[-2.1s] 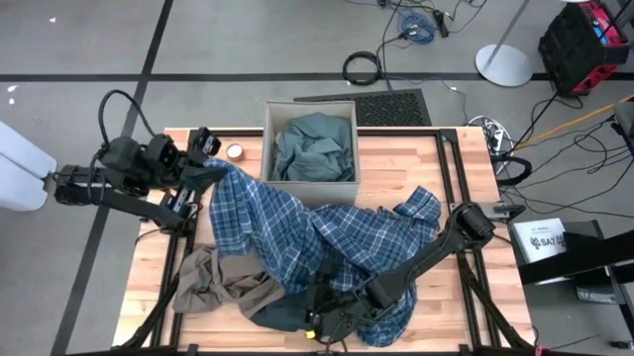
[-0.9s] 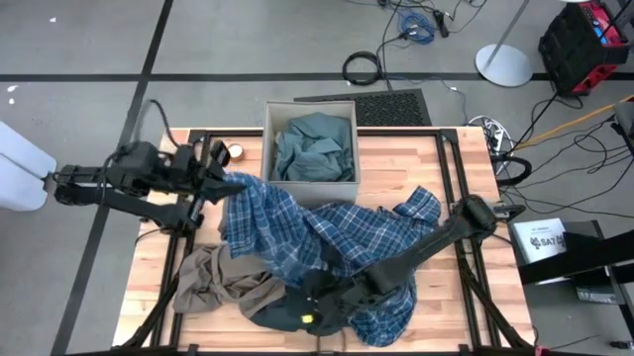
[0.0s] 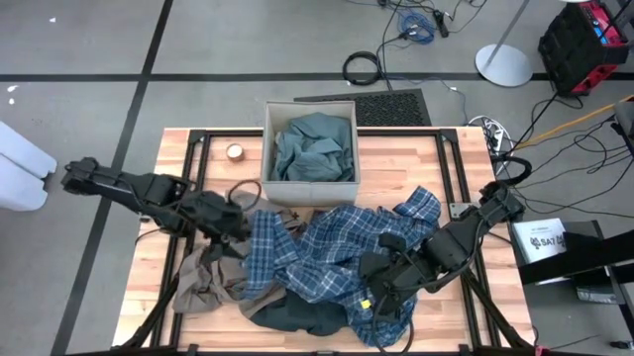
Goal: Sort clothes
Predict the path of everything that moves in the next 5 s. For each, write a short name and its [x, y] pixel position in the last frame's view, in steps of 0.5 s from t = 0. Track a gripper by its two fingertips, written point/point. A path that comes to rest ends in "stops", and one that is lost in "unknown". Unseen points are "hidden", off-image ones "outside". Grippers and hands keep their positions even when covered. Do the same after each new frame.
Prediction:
robot's left gripper: [244, 240]/[240, 257] [272, 266]/[257, 287] [324, 257]/[317, 280] [328, 268]/[319, 289] [332, 271]/[323, 292] [328, 279]/[328, 280] [309, 261]/[309, 261] [280, 227]/[280, 227] stops
robot's right gripper: [369, 285]/[369, 285] [362, 285]/[362, 285] [345, 288]/[345, 288] [342, 284]/[342, 284] [338, 279]/[338, 279] [337, 279]/[337, 276] [342, 283]/[342, 264] [339, 316]/[340, 297] [353, 317]/[361, 302] [354, 329]/[363, 316] [356, 311]/[361, 305]

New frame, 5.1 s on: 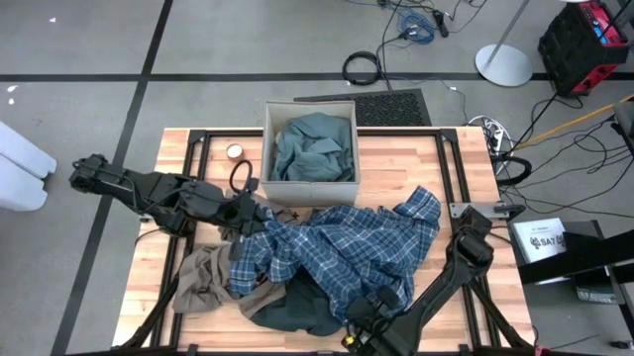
blue plaid shirt: [340, 255] [336, 262] [325, 240] [314, 204] [325, 193] [329, 267] stops
robot's left gripper: [280, 226]/[280, 227] [276, 249]/[276, 249] [222, 223]/[221, 223] [197, 124]/[197, 125] [239, 140]/[239, 140] [261, 258]/[261, 258] [275, 336]/[274, 336] [315, 223]/[315, 223] [316, 211]/[316, 212] [311, 219]/[311, 220] [316, 214]/[317, 227]
robot's right gripper: [355, 310]/[356, 308] [363, 295]/[363, 295] [399, 253]/[399, 253] [463, 128]/[463, 128] [447, 164]/[447, 164] [409, 301]/[409, 301] [406, 352]/[406, 352] [389, 238]/[389, 238] [400, 227]/[400, 227] [411, 239]/[412, 239] [413, 248]/[424, 243]

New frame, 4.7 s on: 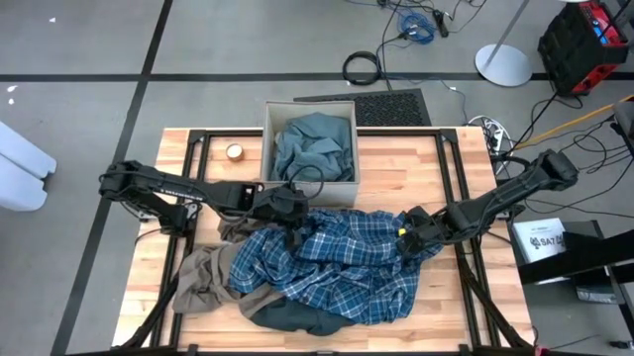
robot's left gripper: [313, 218]/[313, 221] [321, 224]/[321, 238] [323, 223]/[322, 238] [302, 208]/[301, 224] [300, 216]/[297, 232] [281, 227]/[277, 243] [267, 242]/[264, 257] [272, 246]/[269, 260] [286, 247]/[283, 261] [289, 244]/[286, 258] [283, 234]/[281, 248]
robot's right gripper: [408, 244]/[412, 242] [414, 256]/[426, 250] [413, 260]/[423, 256] [422, 267]/[422, 267] [416, 252]/[416, 252] [346, 242]/[346, 242] [305, 243]/[305, 243] [292, 247]/[296, 238] [285, 250]/[293, 235] [286, 248]/[293, 236] [293, 245]/[293, 245]

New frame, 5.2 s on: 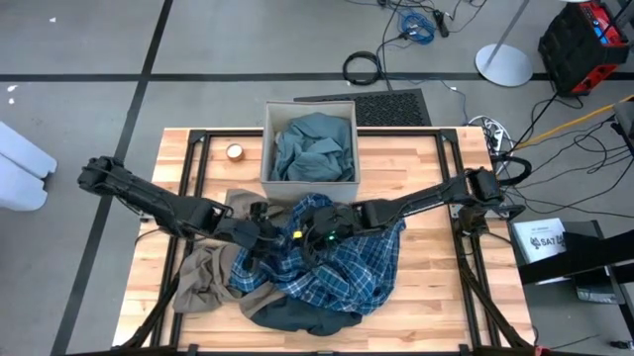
blue plaid shirt: [325, 257] [324, 258] [324, 259] [330, 258] [331, 257] [331, 257] [331, 257] [332, 256] [340, 257] [350, 257] [347, 255]
robot's left gripper: [279, 234]/[277, 248] [264, 228]/[260, 244] [259, 244]/[258, 258] [277, 242]/[277, 252] [301, 233]/[301, 233] [291, 230]/[290, 243] [285, 229]/[285, 248] [288, 232]/[288, 233] [307, 226]/[307, 227] [329, 246]/[329, 246] [334, 241]/[334, 242]
robot's right gripper: [293, 243]/[293, 243] [317, 238]/[317, 238] [326, 248]/[326, 248] [364, 238]/[364, 238] [366, 241]/[375, 234] [364, 240]/[379, 229] [363, 240]/[377, 229] [363, 240]/[377, 228] [363, 237]/[377, 226] [379, 239]/[395, 230] [370, 241]/[385, 232]

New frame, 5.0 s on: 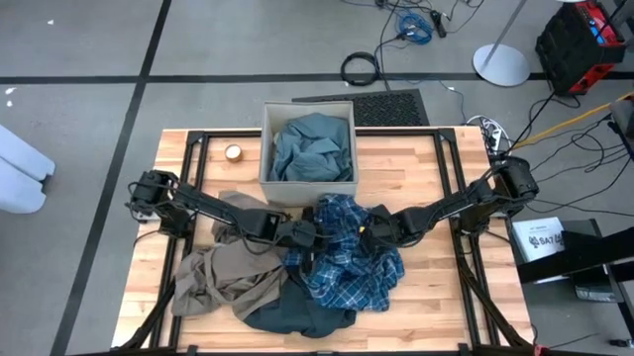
blue plaid shirt: [347, 255] [348, 253] [349, 256] [351, 254] [354, 248] [357, 242] [343, 209] [324, 169] [305, 129] [307, 140] [313, 148]
robot's left gripper: [334, 241]/[334, 242] [334, 241]/[334, 242] [339, 241]/[339, 242] [346, 237]/[346, 238] [324, 230]/[322, 243] [277, 206]/[275, 221] [255, 200]/[254, 215] [259, 206]/[258, 220] [264, 215]/[261, 231] [255, 211]/[252, 227] [256, 212]/[252, 227]
robot's right gripper: [370, 241]/[385, 232] [379, 239]/[381, 238] [373, 241]/[373, 241] [365, 247]/[365, 247] [363, 249]/[363, 249] [370, 236]/[370, 236] [402, 188]/[402, 188] [353, 110]/[353, 110] [317, 100]/[317, 100] [305, 131]/[305, 131] [310, 162]/[310, 162]

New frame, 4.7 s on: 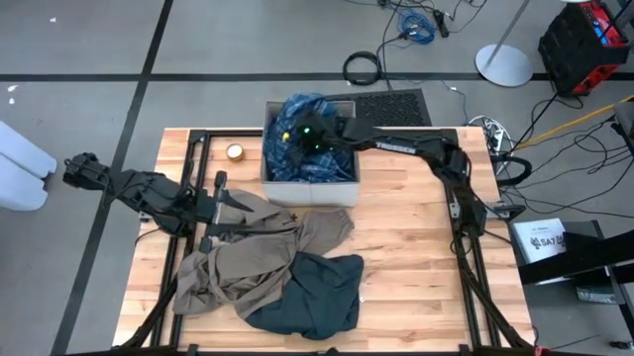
blue plaid shirt: [308, 142] [317, 151] [317, 150] [316, 149] [316, 150] [317, 153] stops
gray fabric bin: [311, 153] [319, 157] stops
robot's right gripper: [300, 144]/[300, 144] [311, 168]/[311, 168] [302, 158]/[308, 155] [299, 144]/[310, 139] [295, 114]/[301, 111] [297, 132]/[297, 132] [299, 151]/[299, 151] [292, 125]/[292, 125] [303, 155]/[303, 155] [308, 179]/[308, 179] [310, 186]/[310, 186]

